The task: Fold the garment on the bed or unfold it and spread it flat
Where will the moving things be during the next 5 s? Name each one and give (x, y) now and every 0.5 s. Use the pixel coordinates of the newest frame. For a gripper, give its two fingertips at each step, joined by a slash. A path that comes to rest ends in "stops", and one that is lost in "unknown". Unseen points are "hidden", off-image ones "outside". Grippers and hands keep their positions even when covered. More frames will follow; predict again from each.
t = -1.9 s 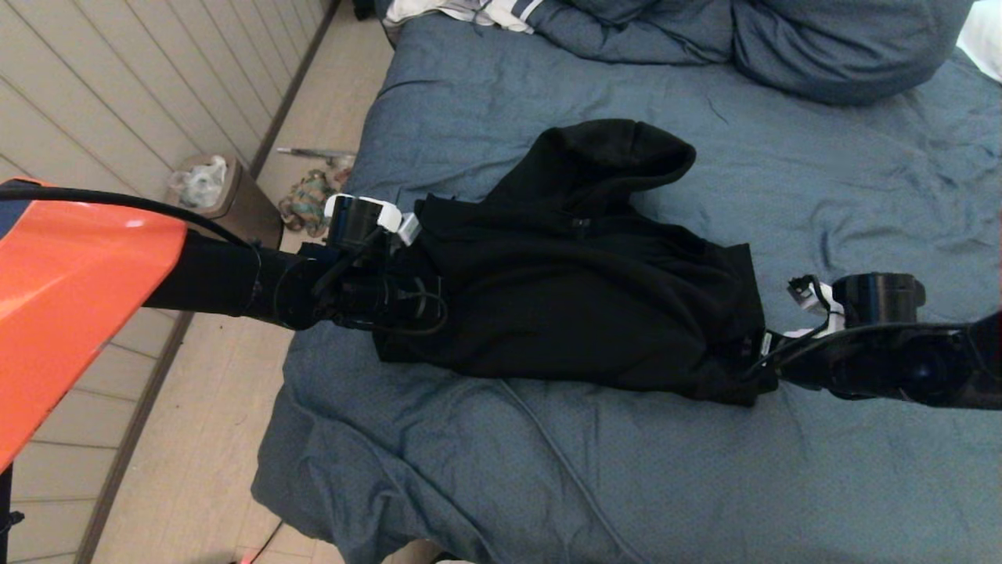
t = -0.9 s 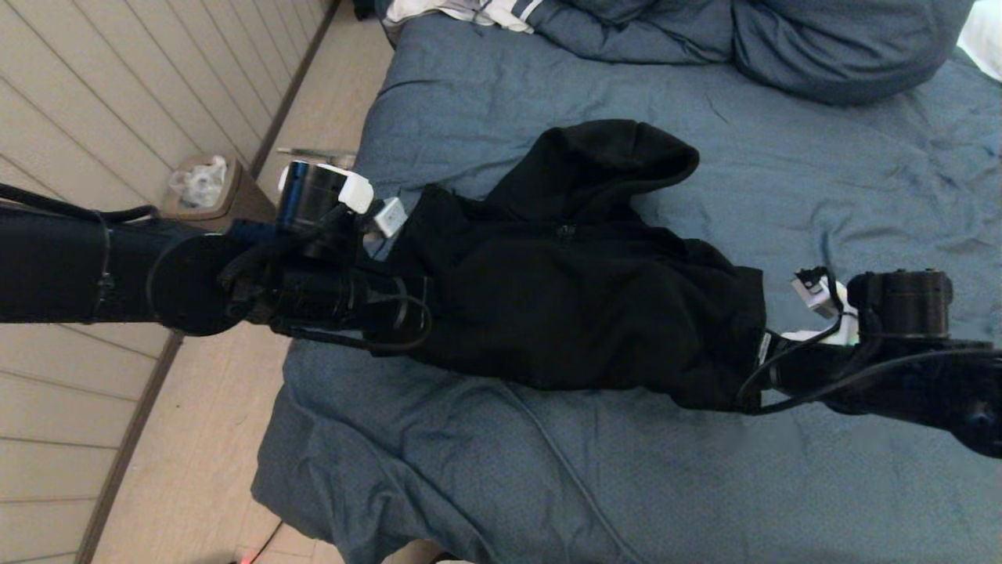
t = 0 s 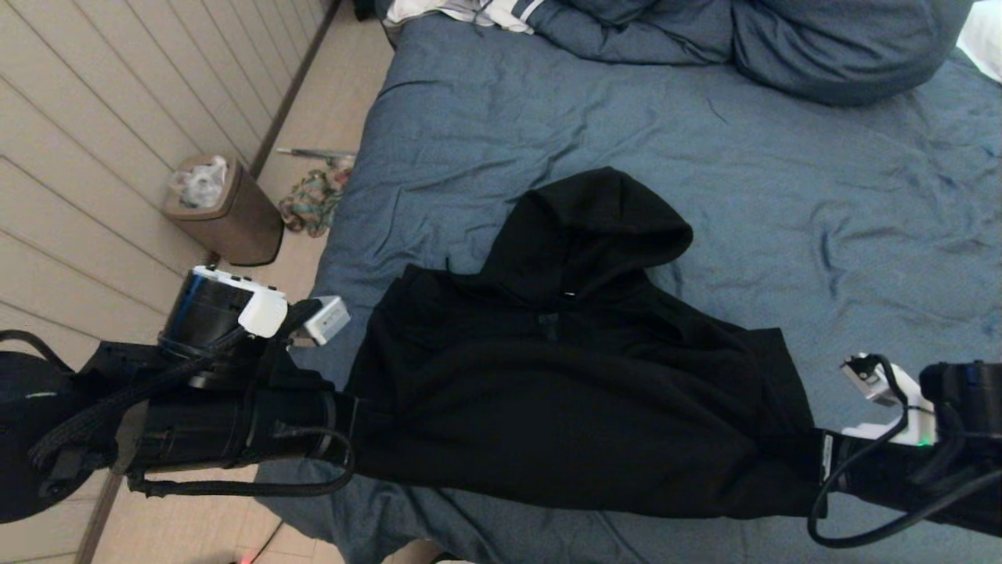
robot's left gripper: (393, 418)/(396, 419) (386, 416)/(415, 423) (306, 356)/(358, 350) (278, 313)/(290, 306) (271, 312)/(272, 311) (277, 326)/(278, 325) (280, 332)/(281, 331) (283, 339)/(284, 338) (286, 344)/(287, 343) (295, 349)/(296, 349) (303, 349)/(304, 348)
robot's right gripper: (772, 448)/(778, 450) (756, 446)/(793, 454) (812, 380)/(862, 400) (884, 273)/(887, 274) (734, 231)/(736, 232) (663, 221)/(697, 233) (640, 234)/(689, 248) (647, 239)/(681, 249) (669, 225)/(671, 226) (619, 197)/(621, 198) (621, 227)/(623, 228)

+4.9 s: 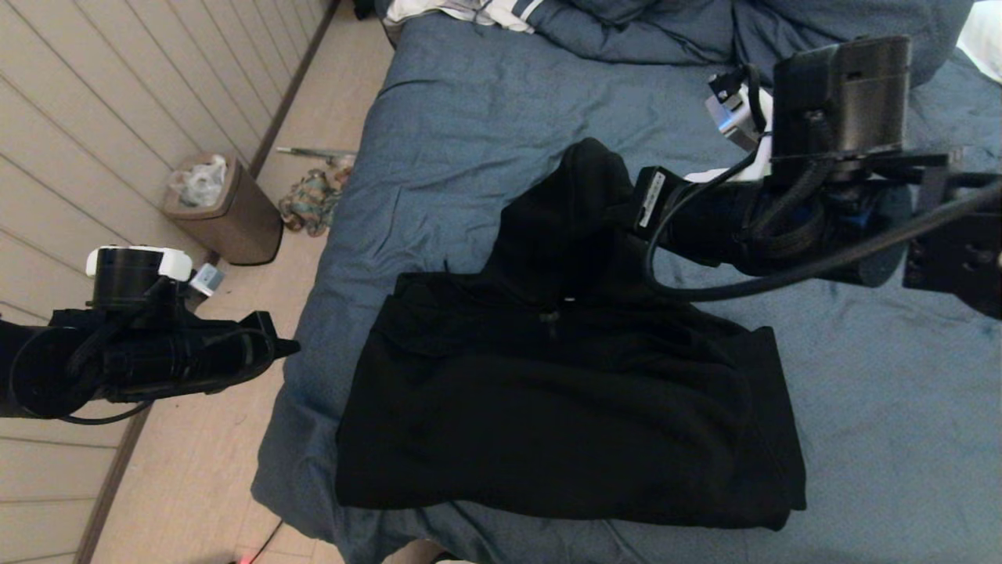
black hoodie: (567, 384) (564, 393) (563, 400) (562, 403) stops
robot's left gripper: (302, 348)/(303, 347) (308, 352)/(309, 351) (311, 354)/(312, 353) (315, 358)/(316, 357) (316, 359)/(317, 359) (318, 361)/(319, 360) stops
robot's right gripper: (617, 212)/(619, 213) (623, 315)/(625, 316) (607, 455)/(609, 454) (579, 481)/(592, 475) (559, 479)/(607, 457) (618, 331)/(659, 328) (587, 259)/(590, 259) (553, 345)/(556, 345) (527, 405)/(529, 405) (522, 422)/(524, 422) (563, 355)/(565, 355)

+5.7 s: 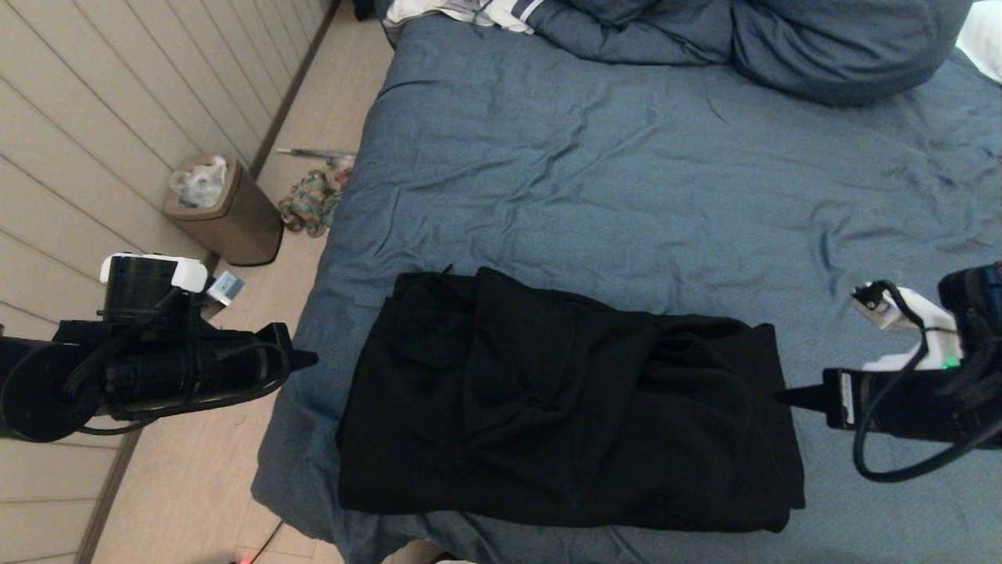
black hoodie: (562, 407) (562, 407) (562, 407) (557, 407) (557, 405) (575, 398) (665, 386) (728, 375) (705, 366) (654, 371) (634, 376)
robot's right gripper: (782, 398)/(810, 401) (789, 453)/(835, 459) (745, 467)/(795, 468) (705, 462)/(743, 461) (725, 462)/(730, 461) (764, 415)/(769, 416) (862, 393)/(868, 395) (941, 367)/(948, 370) (800, 310)/(806, 310) (642, 336)/(648, 334) (578, 378)/(587, 373)

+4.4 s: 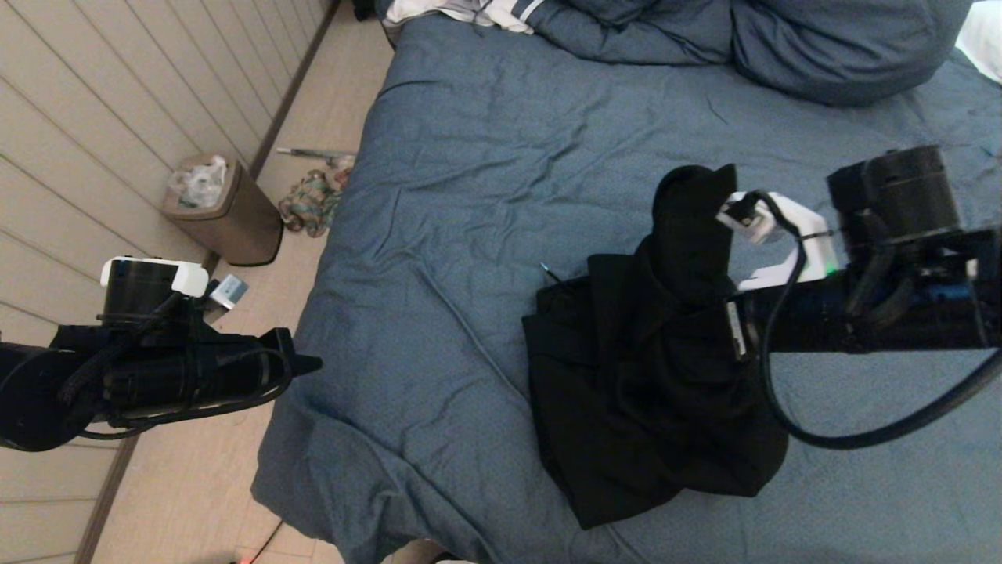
black hoodie: (659, 370) (636, 376) stops
robot's right gripper: (670, 322)/(675, 320) (587, 370)/(593, 367) (561, 388)/(595, 367) (562, 340)/(613, 314) (634, 234)/(665, 236) (624, 267)/(626, 268) (597, 363)/(599, 362) (593, 417)/(595, 417) (595, 441)/(597, 440) (610, 379)/(613, 378) (662, 338)/(664, 338)

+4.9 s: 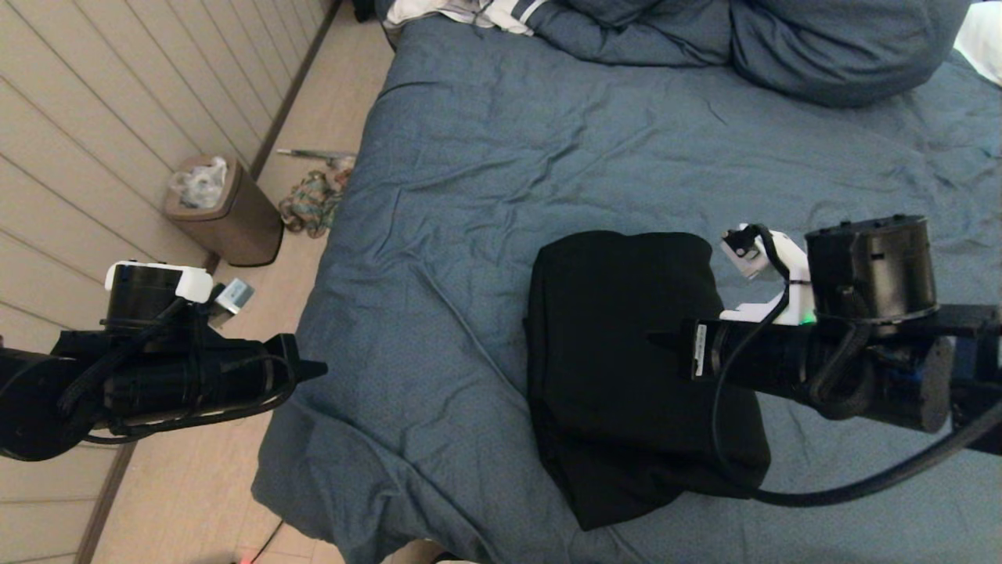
robot's left gripper: (331, 370)/(332, 369) (332, 371)/(333, 370) (335, 374)/(336, 374) (331, 368)/(332, 368) (227, 334)/(228, 333) (1, 545)/(3, 545) outside outside outside outside outside
robot's right gripper: (657, 337)/(659, 337) (658, 387)/(660, 387) (651, 408)/(653, 408) (695, 349)/(697, 350) (943, 368)/(946, 368) outside outside outside outside outside outside

